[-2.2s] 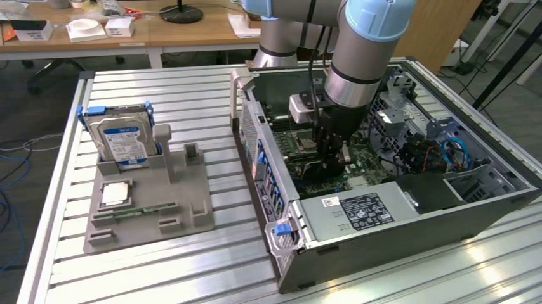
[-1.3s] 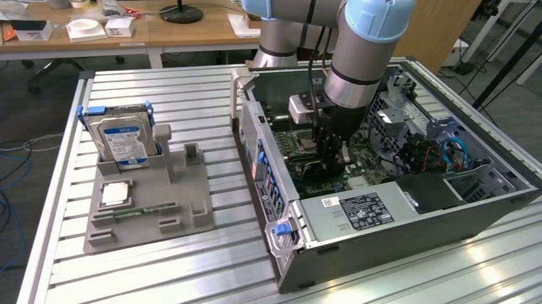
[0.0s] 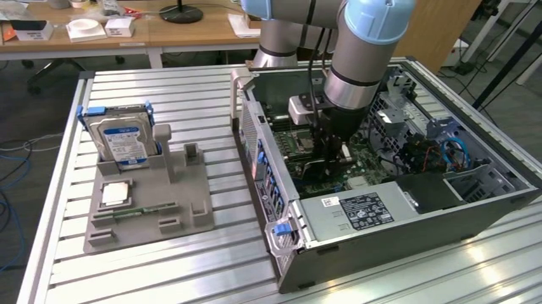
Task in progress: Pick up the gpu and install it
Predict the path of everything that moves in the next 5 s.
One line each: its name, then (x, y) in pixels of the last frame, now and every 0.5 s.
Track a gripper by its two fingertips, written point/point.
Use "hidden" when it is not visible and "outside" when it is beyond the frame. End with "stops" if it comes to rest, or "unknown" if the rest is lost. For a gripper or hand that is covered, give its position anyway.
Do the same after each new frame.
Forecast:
gripper: (316, 160)/(325, 178) (315, 157)/(326, 180) (316, 155)/(327, 178) (319, 148)/(330, 170) (320, 143)/(331, 166) (320, 146)/(330, 165) (322, 150)/(327, 161) (324, 154)/(325, 157) (325, 155)/(325, 156) (324, 158)/(324, 158) (323, 162)/(323, 162)

